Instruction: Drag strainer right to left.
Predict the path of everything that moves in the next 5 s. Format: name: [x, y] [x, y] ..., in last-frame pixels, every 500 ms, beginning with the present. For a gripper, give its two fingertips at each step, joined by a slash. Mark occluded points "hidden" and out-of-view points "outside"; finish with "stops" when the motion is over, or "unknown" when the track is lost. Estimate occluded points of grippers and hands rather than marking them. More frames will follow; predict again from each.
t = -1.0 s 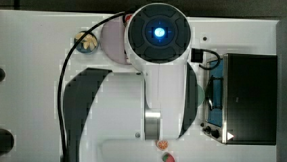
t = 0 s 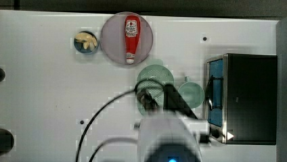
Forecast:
green oval strainer: [155, 93] [155, 93] [155, 93] [152, 94] [143, 96] [133, 98] [123, 99] [110, 98] [95, 95] [85, 95] [73, 94]
robot gripper: [152, 116]/[167, 116] [148, 102]/[158, 102] [143, 95]/[150, 95] [139, 97]/[145, 97] [131, 98]/[137, 98] [120, 99]/[126, 99] [109, 99]/[114, 99] [95, 98]/[101, 98] [81, 96]/[87, 96] [71, 95]/[76, 95] [59, 94]/[65, 94]

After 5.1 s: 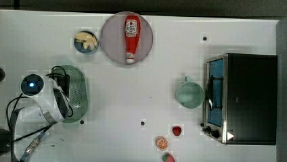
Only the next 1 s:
green oval strainer: [70, 94] [67, 93] [64, 92]
robot gripper: [57, 94]/[62, 94] [52, 93]/[58, 93] [48, 92]/[54, 92]

